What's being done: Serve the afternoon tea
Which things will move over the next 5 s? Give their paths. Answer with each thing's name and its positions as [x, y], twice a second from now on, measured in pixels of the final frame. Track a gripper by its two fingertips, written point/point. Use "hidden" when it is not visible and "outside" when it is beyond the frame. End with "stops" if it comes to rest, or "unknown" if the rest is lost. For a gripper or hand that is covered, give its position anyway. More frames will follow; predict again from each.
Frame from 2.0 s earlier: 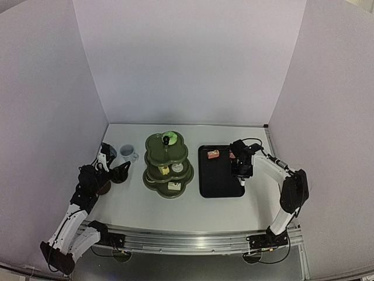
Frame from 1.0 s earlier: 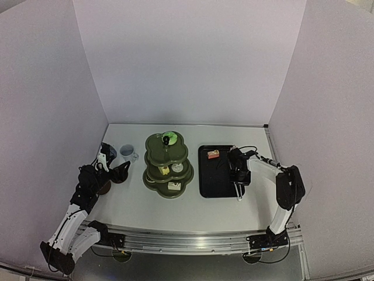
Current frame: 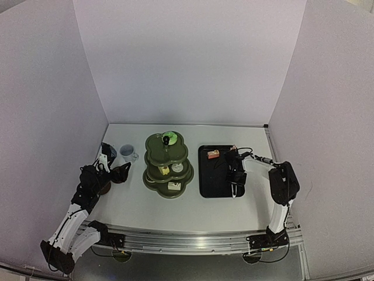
metal tongs with white handle: [234, 173] [234, 171] [236, 153] [217, 131] [175, 153] [176, 165] [181, 166] [180, 166] [180, 165] stops
pink cake slice: [234, 150] [237, 150] [233, 134] [205, 107] [150, 131] [151, 146] [157, 149] [158, 148] [158, 147] stops
left gripper: [131, 163]/[115, 157] [131, 163]/[115, 157] [131, 162]/[115, 156] [131, 162]/[116, 156] [131, 162]/[116, 156] [131, 162]/[116, 156] [132, 163]/[117, 156] [139, 170]/[128, 157] [150, 180]/[149, 159] [169, 177]/[172, 163] [176, 168]/[177, 158]
right gripper: [231, 184]/[237, 184] [230, 182]/[236, 182] [235, 166]/[241, 165] [219, 145]/[225, 142] [184, 166]/[188, 161] [184, 175]/[188, 170] [189, 176]/[192, 171] [188, 176]/[192, 171] [187, 175]/[191, 170] stops

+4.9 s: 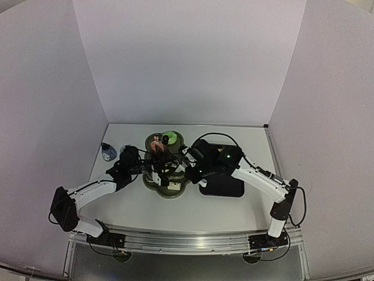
metal tongs with white handle: [178, 164] [178, 164] [179, 163] [179, 163] [179, 161] [179, 159] [179, 157] [179, 156] [178, 154] [177, 158] [180, 155]
left gripper: [175, 168]/[176, 158] [177, 166]/[178, 159] [178, 164]/[178, 160] [179, 164]/[179, 160] [179, 163]/[179, 159] [177, 161]/[178, 156] [176, 159]/[176, 154] [176, 158]/[176, 153] [176, 157]/[176, 152] [177, 157]/[176, 152] [178, 157]/[176, 149]
right gripper: [185, 174]/[189, 169] [185, 174]/[189, 169] [185, 174]/[189, 169] [185, 173]/[189, 168] [183, 171]/[189, 166] [182, 169]/[189, 163] [181, 167]/[189, 160] [181, 165]/[188, 158] [180, 163]/[188, 156] [179, 164]/[187, 157] [184, 162]/[190, 155]

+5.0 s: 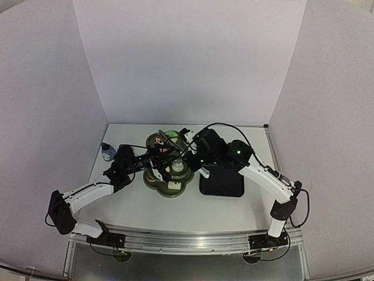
metal tongs with white handle: [181, 155] [191, 145] [224, 154] [219, 156] [215, 158] [219, 160] [224, 162] [228, 164] [227, 167] [225, 167] [224, 166]
left gripper: [178, 157]/[176, 149] [174, 156]/[171, 142] [161, 149]/[150, 131] [138, 152]/[123, 142] [130, 169]/[116, 165] [130, 176]/[116, 172] [130, 177]/[116, 173] stops
right gripper: [184, 162]/[191, 155] [192, 155]/[198, 151] [224, 163]/[230, 161] [219, 162]/[226, 160] [214, 162]/[220, 161] [217, 164]/[224, 163] [222, 168]/[228, 166] [227, 171]/[233, 170] [225, 174]/[232, 173] [223, 174]/[229, 173] [222, 173]/[228, 171]

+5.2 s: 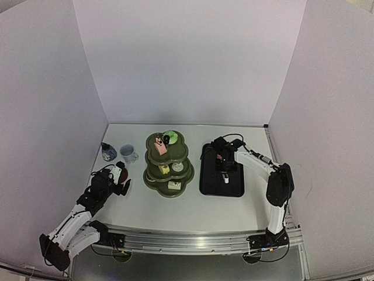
metal tongs with white handle: [223, 166] [223, 165] [222, 165] [223, 166] [224, 166] [223, 162] [223, 159] [221, 151] [208, 163] [204, 167] [203, 165]
red striped cake slice: [220, 154] hidden hidden hidden hidden [219, 150] [216, 145] [204, 129] [181, 141] [178, 146] [178, 145]
right gripper: [221, 172]/[228, 171] [221, 172]/[227, 171] [221, 172]/[227, 170] [221, 172]/[227, 171] [222, 172]/[228, 171] [221, 169]/[228, 167] [222, 166]/[228, 164] [224, 158]/[229, 154] [213, 170]/[217, 165] [209, 174]/[213, 169] [208, 172]/[212, 166]

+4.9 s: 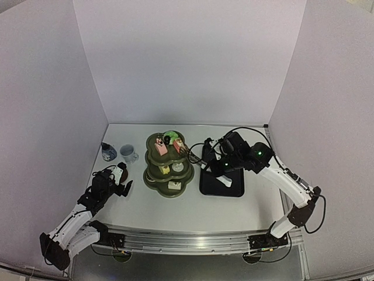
metal tongs with white handle: [203, 166] [201, 159] [202, 157] [202, 159] [202, 162] [202, 163] [203, 163] [204, 163] [201, 162] stops
red striped cake slice: [179, 146] [176, 140] [176, 138] [177, 140] [177, 143] stops
left gripper: [133, 180]/[118, 176] [133, 180]/[118, 176] [133, 180]/[119, 176] [133, 181]/[119, 176] [133, 181]/[119, 176] [140, 178]/[127, 169] [150, 174]/[141, 158] [161, 170]/[155, 147] [176, 171]/[172, 149] [191, 169]/[189, 155] [198, 161]/[195, 156]
right gripper: [209, 173]/[212, 167] [204, 165]/[208, 160] [205, 163]/[209, 157] [205, 164]/[209, 158] [205, 166]/[209, 161] [205, 168]/[209, 162] [206, 168]/[210, 163] [207, 168]/[211, 163] [203, 167]/[207, 162] stops

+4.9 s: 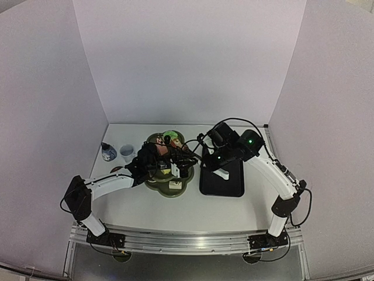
metal tongs with white handle: [200, 162] [201, 161] [202, 160] [202, 161] [202, 166] [203, 167] [219, 160] [242, 152] [229, 168] [225, 171] [224, 174]
left gripper: [198, 162]/[195, 156] [198, 161]/[195, 156] [197, 160]/[196, 155] [197, 160]/[197, 155] [196, 166]/[196, 161] [196, 166]/[196, 161] [194, 168]/[191, 151] [185, 160]/[177, 140] [139, 130]/[120, 115] [121, 157]/[106, 152] [119, 183]/[109, 175]
right gripper: [203, 167]/[207, 162] [203, 167]/[207, 161] [199, 164]/[206, 155] [197, 161]/[206, 152] [202, 169]/[211, 159] [205, 171]/[213, 162] [220, 167]/[227, 163] [240, 163]/[248, 162] [226, 173]/[235, 173] [223, 175]/[232, 174] [224, 177]/[236, 177]

